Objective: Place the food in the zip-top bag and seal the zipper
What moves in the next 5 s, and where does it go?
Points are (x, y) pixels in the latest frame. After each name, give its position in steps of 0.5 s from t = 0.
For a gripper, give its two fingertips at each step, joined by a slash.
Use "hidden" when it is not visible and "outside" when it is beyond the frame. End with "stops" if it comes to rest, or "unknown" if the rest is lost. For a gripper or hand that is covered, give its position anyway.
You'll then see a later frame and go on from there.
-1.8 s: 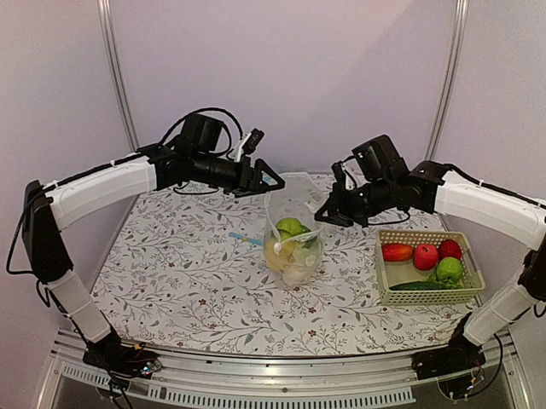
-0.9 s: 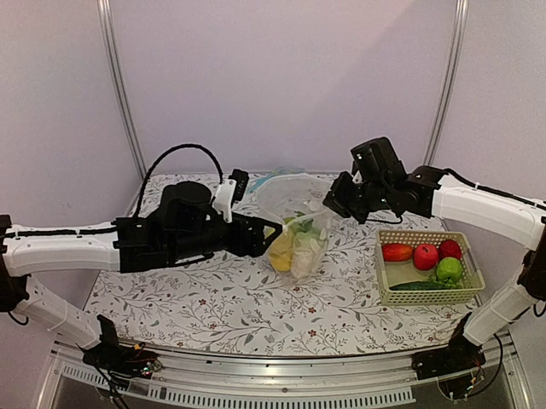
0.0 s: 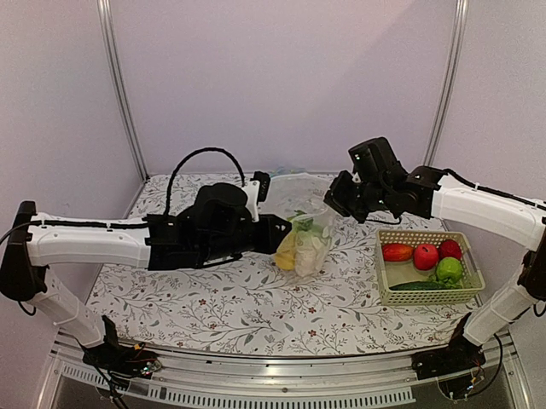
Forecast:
clear zip-top bag with food: (299, 225) (305, 250) (308, 264) (309, 267) (304, 266) (288, 261) (278, 258) (278, 259) (278, 259) (305, 249) (316, 251)
robot's left gripper: (287, 226)/(290, 226) (298, 217)/(299, 217) (296, 222)/(296, 223) (293, 227)/(293, 228) (284, 225)/(284, 226) (270, 223)/(271, 224) (271, 225)/(271, 226) (271, 225)/(271, 226) (270, 224)/(270, 225) (259, 224)/(260, 225) (272, 230)/(273, 230)
robot's right gripper: (326, 200)/(326, 200) (328, 170)/(351, 183) (347, 200)/(371, 198) (351, 238)/(373, 234) (368, 239)/(373, 238) (379, 213)/(381, 212) (342, 222)/(358, 222) (318, 224)/(335, 226) (320, 227)/(320, 227) (353, 195)/(353, 195) (363, 213)/(376, 214)

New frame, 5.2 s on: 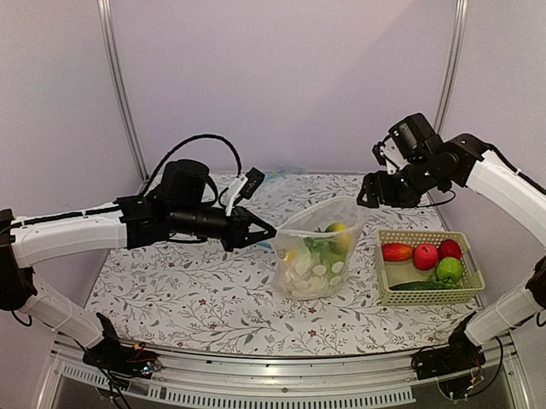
clear zip-top bag with food: (317, 250) (316, 251) (314, 254) (313, 256) (312, 258) (311, 258) (308, 259) stops
robot's left gripper: (273, 232)/(274, 232) (275, 234)/(275, 234) (275, 236)/(275, 236) (275, 237)/(275, 238) (274, 238)/(274, 239) (263, 227)/(277, 243) (268, 226)/(278, 235) (273, 227)/(280, 233) (278, 232)/(278, 232) (281, 240)/(281, 240) (281, 242)/(281, 242)
robot's right gripper: (358, 202)/(384, 202) (322, 203)/(335, 188) (293, 230)/(293, 208) (280, 246)/(279, 227) (282, 239)/(282, 239) (285, 233)/(285, 233) (285, 224)/(285, 224) (286, 222)/(286, 222) (286, 225)/(290, 213) (284, 215)/(288, 202) (279, 228)/(282, 218)

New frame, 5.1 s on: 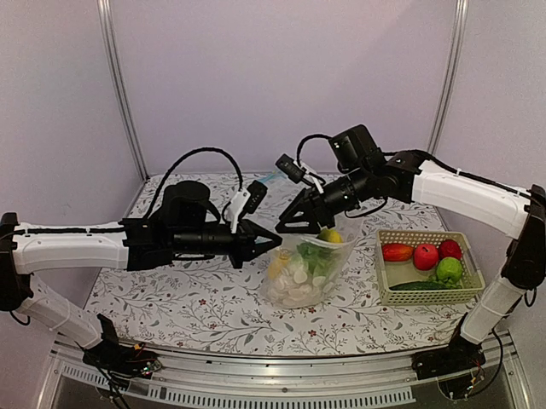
clear zip-top bag with food: (307, 262) (308, 262) (308, 263) (309, 263) (309, 263) (309, 263) (307, 262) (304, 259) (301, 256) (293, 253) (286, 251)
robot's left gripper: (281, 242)/(281, 242) (280, 241)/(282, 243) (280, 237)/(285, 244) (282, 238)/(285, 241) (283, 240)/(283, 240) (280, 239)/(280, 239) (271, 235)/(271, 235) (262, 227)/(262, 227) (253, 220)/(253, 220) (244, 220)/(244, 220) (232, 216)/(232, 216)
robot's right gripper: (278, 229)/(281, 220) (279, 228)/(279, 227) (279, 230)/(280, 229) (280, 231)/(280, 230) (280, 231)/(280, 230) (280, 231)/(280, 230) (285, 230)/(285, 229) (293, 225)/(294, 224) (309, 224)/(309, 223) (319, 227)/(319, 226) (333, 226)/(333, 225)

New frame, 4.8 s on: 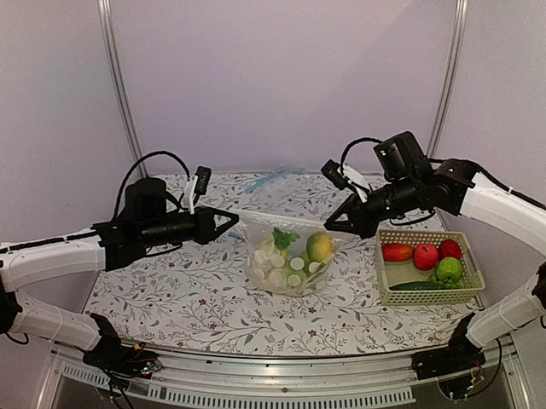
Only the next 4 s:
clear zip-top bag with food: (288, 251) (283, 251) (280, 252) (270, 249) (267, 249) (266, 247) (264, 242) stops
robot's left gripper: (236, 217)/(236, 217) (225, 217)/(225, 217) (224, 218)/(224, 218) (217, 217)/(217, 217) (217, 216)/(217, 216) (209, 214)/(223, 215) (194, 208)/(215, 207) (186, 213)/(209, 211) (151, 212)/(177, 204)
robot's right gripper: (328, 225)/(329, 224) (341, 226)/(342, 225) (345, 226)/(345, 225) (353, 227)/(354, 226) (355, 229)/(356, 228) (352, 225)/(353, 224) (358, 222)/(359, 222) (382, 222)/(383, 222) (412, 222)/(413, 222)

